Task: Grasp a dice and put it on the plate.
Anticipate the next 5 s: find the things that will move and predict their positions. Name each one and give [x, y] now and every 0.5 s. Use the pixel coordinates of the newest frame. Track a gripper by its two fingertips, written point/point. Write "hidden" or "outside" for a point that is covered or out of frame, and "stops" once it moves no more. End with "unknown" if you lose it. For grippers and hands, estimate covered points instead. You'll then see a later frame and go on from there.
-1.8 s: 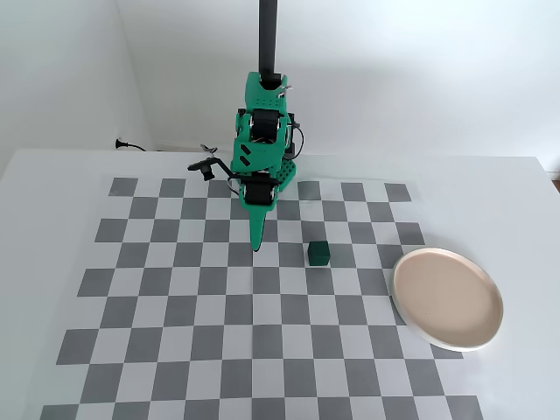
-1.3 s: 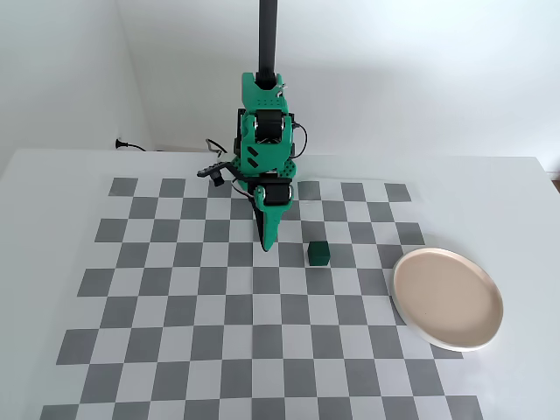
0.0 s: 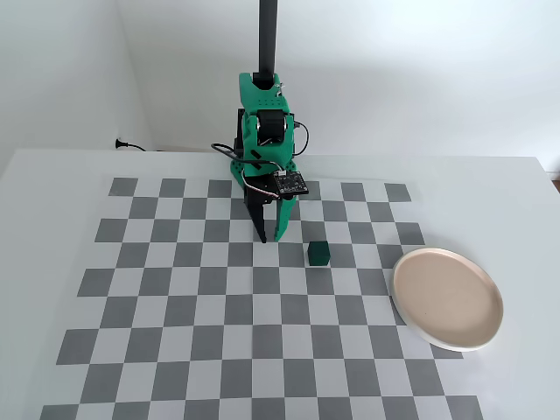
dark green cube: [318, 253] [318, 253] [318, 253] [318, 253] [318, 253] [318, 253] [319, 253] [320, 253] [333, 248] [362, 235] [391, 222]
gripper: [265, 245]/[273, 244] [284, 234]/[302, 230] [296, 232]/[319, 226] [307, 234]/[331, 226] [308, 245]/[333, 237] [307, 253]/[332, 246] [309, 257]/[332, 250] [312, 262]/[331, 256] [312, 259]/[326, 255] [327, 239]/[342, 233] [377, 229]/[391, 221]

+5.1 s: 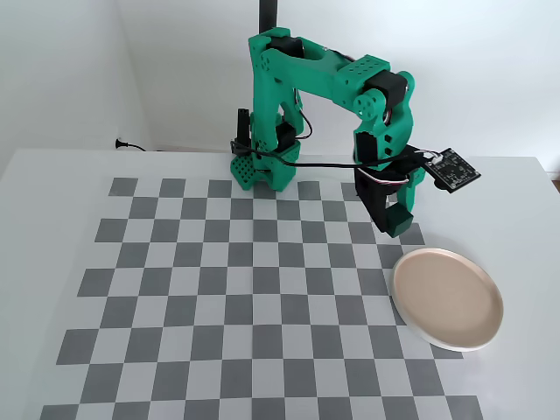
dark green cube: [397, 220] [440, 268] [443, 295] [441, 294] stops
gripper: [387, 233]/[401, 226] [427, 275]/[440, 267] [431, 303]/[444, 296] [426, 299]/[450, 286] [438, 254]/[457, 242] [425, 202]/[436, 195] [353, 186]/[353, 186] [288, 219]/[288, 219] [263, 240]/[263, 240] [256, 251]/[256, 251] [252, 251]/[252, 251]

